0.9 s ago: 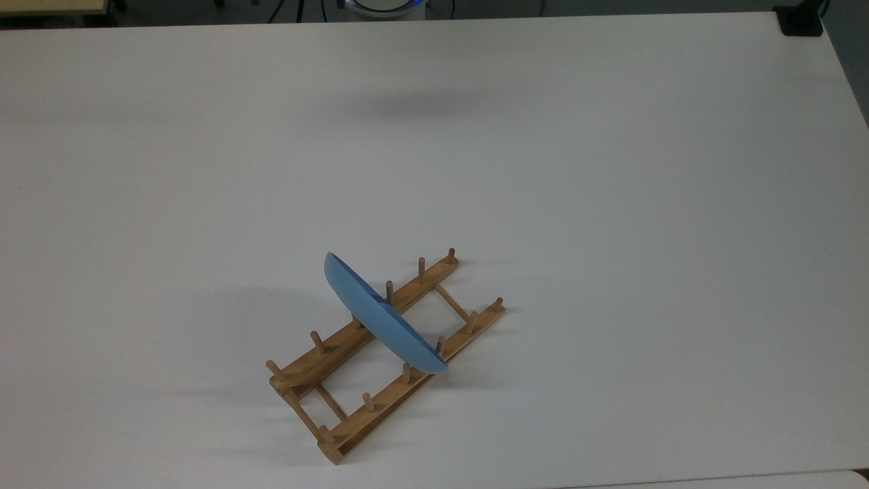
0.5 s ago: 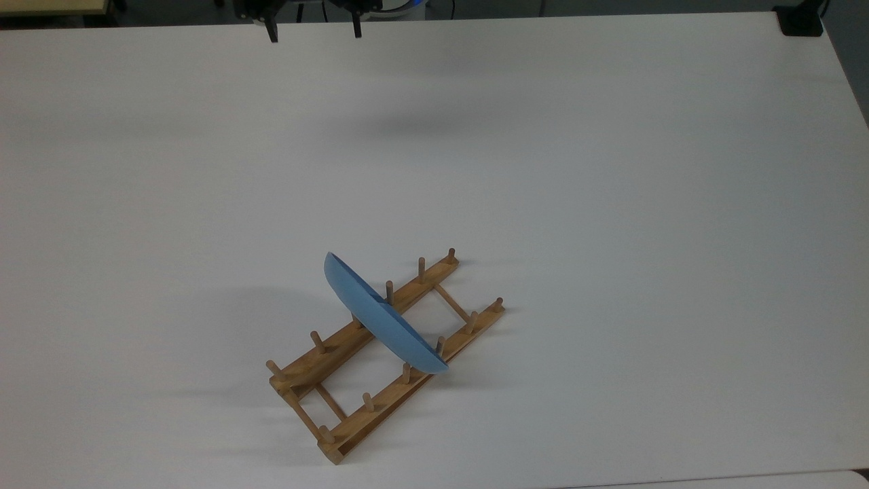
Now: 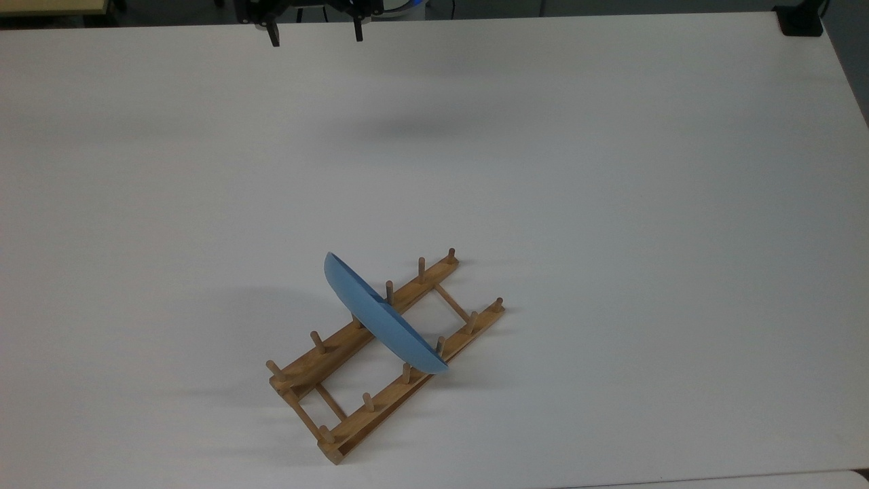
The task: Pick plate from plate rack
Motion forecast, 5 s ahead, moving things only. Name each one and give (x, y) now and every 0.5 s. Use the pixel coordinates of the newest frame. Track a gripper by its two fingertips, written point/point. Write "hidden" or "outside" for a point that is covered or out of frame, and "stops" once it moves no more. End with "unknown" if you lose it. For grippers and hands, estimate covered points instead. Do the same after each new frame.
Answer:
wooden plate rack: (386, 355) (386, 355) (386, 355) (386, 355) (386, 355) (386, 355) (386, 355) (386, 355) (386, 355) (392, 364) (405, 379)
gripper: (281, 43)/(356, 38) (291, 54)/(367, 48) (313, 118)/(390, 114) (313, 222)/(361, 228) (314, 276)/(342, 282) (322, 275)/(352, 281) (328, 271)/(358, 276) (334, 270)/(363, 274) (324, 269)/(353, 274) (333, 272)/(343, 273) (319, 251)/(325, 252)

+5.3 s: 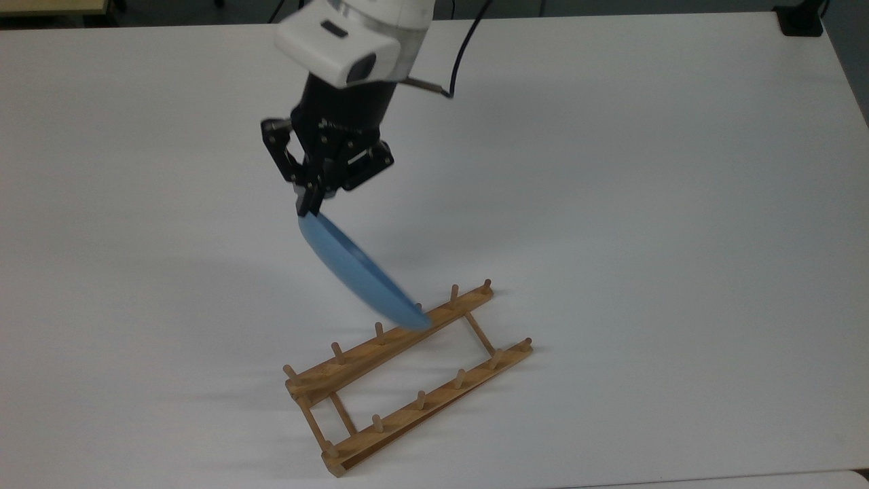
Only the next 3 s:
blue plate: (364, 270) (395, 201) (412, 142) (432, 139) (436, 147) stops
gripper: (302, 210)/(307, 210) (313, 185)/(317, 185) (342, 148)/(345, 146) (391, 170)/(393, 168) (375, 182)/(397, 165) (339, 140)/(404, 127) (303, 50)/(378, 60)

